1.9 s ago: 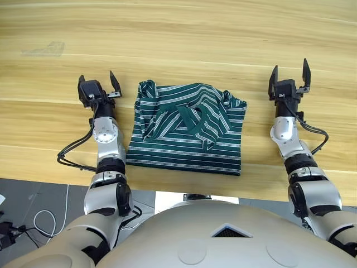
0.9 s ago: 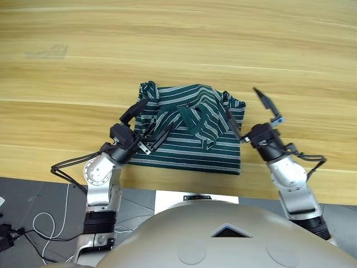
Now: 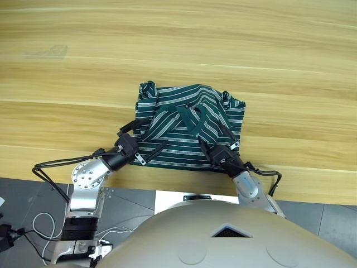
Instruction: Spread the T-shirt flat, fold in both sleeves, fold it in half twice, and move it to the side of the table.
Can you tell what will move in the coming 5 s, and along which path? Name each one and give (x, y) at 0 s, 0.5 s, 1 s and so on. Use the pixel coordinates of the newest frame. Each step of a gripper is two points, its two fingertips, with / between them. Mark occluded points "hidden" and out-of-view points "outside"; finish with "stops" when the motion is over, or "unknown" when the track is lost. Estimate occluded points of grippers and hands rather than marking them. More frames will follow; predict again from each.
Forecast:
left gripper: (150, 119)/(167, 142) (144, 117)/(163, 138) (147, 122)/(165, 139) (151, 126)/(161, 134) (155, 126)/(160, 129) (157, 117)/(162, 119) (154, 108)/(159, 109) (148, 104)/(153, 104) (144, 98)/(150, 99) (141, 92)/(146, 93) (139, 84)/(145, 85)
right gripper: (199, 137)/(220, 124) (199, 137)/(219, 123) (199, 138)/(219, 124) (200, 142)/(220, 128) (200, 147)/(220, 131) (198, 151)/(218, 134) (200, 147)/(215, 133) (203, 140)/(213, 131) (202, 140)/(212, 130) (200, 140)/(211, 129) (200, 139)/(209, 131)

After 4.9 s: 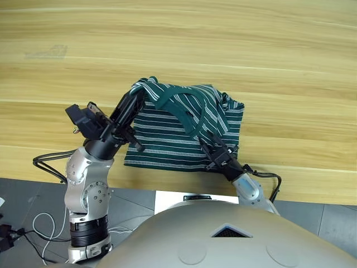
green striped T-shirt: (186, 127) (183, 123) (180, 121) (177, 121) (176, 119) (176, 118) (185, 123) (190, 127) (196, 122) hidden (211, 92)
left gripper: (138, 88)/(144, 89) (142, 66)/(149, 67) (145, 52)/(152, 53) (145, 49)/(152, 51) (141, 46)/(148, 48) (136, 47)/(143, 49) (144, 69)/(150, 71) (147, 88)/(152, 90) (148, 82)/(152, 85) outside (160, 137)/(162, 140)
right gripper: (200, 138)/(208, 131) (201, 141)/(211, 132) (198, 147)/(211, 135) (188, 153)/(203, 137) (183, 149)/(193, 136) (193, 139)/(197, 134) (229, 117)/(232, 114) (248, 117)/(251, 113) (254, 90)/(257, 85) outside (258, 142)/(260, 139)

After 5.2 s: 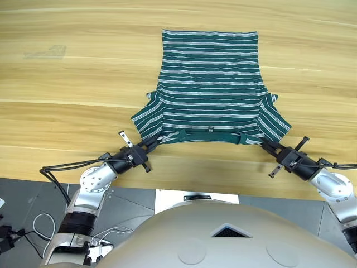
green striped T-shirt: (211, 92) (211, 99) (210, 103) (210, 103) (210, 103) (210, 103) (210, 103) (211, 103) (211, 103) (214, 102) (215, 102)
left gripper: (160, 137)/(162, 140) (153, 146)/(160, 154) (139, 142)/(151, 157) (127, 135)/(137, 149) (121, 126)/(127, 140) (138, 111)/(139, 127) (139, 108)/(139, 123) (138, 111)/(138, 115) (136, 107)/(136, 111) (159, 116)/(160, 119) (176, 117)/(178, 124)
right gripper: (258, 142)/(260, 139) (258, 153)/(262, 145) (256, 146)/(266, 130) (247, 116)/(260, 103) (239, 93)/(255, 81) (238, 95)/(254, 82) (236, 97)/(251, 84) (233, 103)/(248, 90) stops

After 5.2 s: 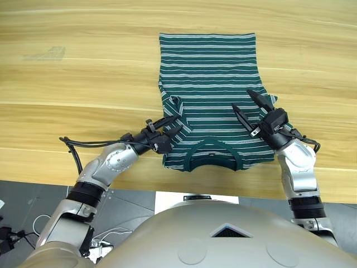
left gripper: (181, 116)/(183, 126) (170, 95)/(182, 109) (160, 89)/(175, 103) (152, 86)/(169, 100) (154, 83)/(171, 98) (154, 79)/(172, 94) (152, 76)/(171, 91) (154, 82)/(173, 97) (152, 85)/(172, 99) (154, 87)/(173, 101) (155, 89)/(174, 102)
right gripper: (232, 103)/(247, 89) (284, 109)/(303, 96) (292, 123)/(308, 111) (285, 135)/(297, 123) (283, 142)/(291, 130) (291, 150)/(296, 139) (285, 132)/(289, 121) (278, 124)/(282, 114) (281, 114)/(282, 111) (270, 118)/(272, 110) (260, 123)/(262, 110)

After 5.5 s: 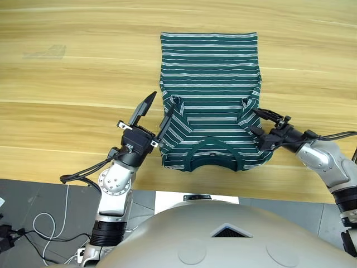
green striped T-shirt: (211, 101) (211, 101) (211, 101) (211, 101) (212, 101) (212, 101) (212, 101) (212, 101) (212, 101) (211, 102) (206, 111)
left gripper: (156, 91)/(175, 104) (154, 91)/(171, 104) (143, 97)/(157, 108) (140, 121)/(144, 131) (159, 137)/(160, 147) (172, 143)/(172, 154) (176, 142)/(175, 154) (178, 143)/(176, 153) (177, 145)/(176, 152) (176, 149)/(176, 152) (173, 155)/(172, 160)
right gripper: (249, 127)/(252, 109) (249, 130)/(257, 110) (262, 121)/(272, 103) (282, 130)/(291, 114) (271, 145)/(273, 128) (263, 152)/(262, 133) (262, 157)/(261, 139) (257, 159)/(256, 144) (255, 154)/(254, 146) (252, 151)/(251, 147) (250, 153)/(246, 147)

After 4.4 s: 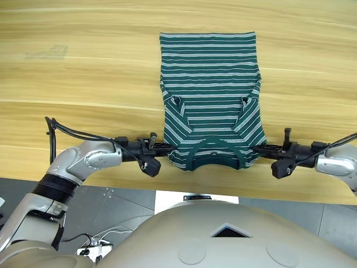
green striped T-shirt: (211, 100) (207, 109) (204, 107) (202, 87) (201, 72) (201, 72) (201, 72) (201, 72) (200, 72) (201, 84) (206, 92)
left gripper: (177, 147)/(176, 151) (174, 154)/(173, 158) (168, 139)/(169, 144) (158, 93)/(164, 97) (149, 61)/(160, 67) (149, 88)/(164, 102) (156, 99)/(172, 118) (160, 98)/(174, 111) (164, 96)/(176, 104) (187, 123)/(198, 132) (210, 137)/(222, 143)
right gripper: (253, 151)/(252, 147) (251, 152)/(247, 147) (247, 133)/(245, 125) (241, 83)/(246, 73) (237, 42)/(250, 31) (241, 43)/(259, 31) (234, 50)/(255, 38) (235, 53)/(254, 41) (235, 55)/(254, 45) (239, 59)/(259, 47) (235, 63)/(254, 51)

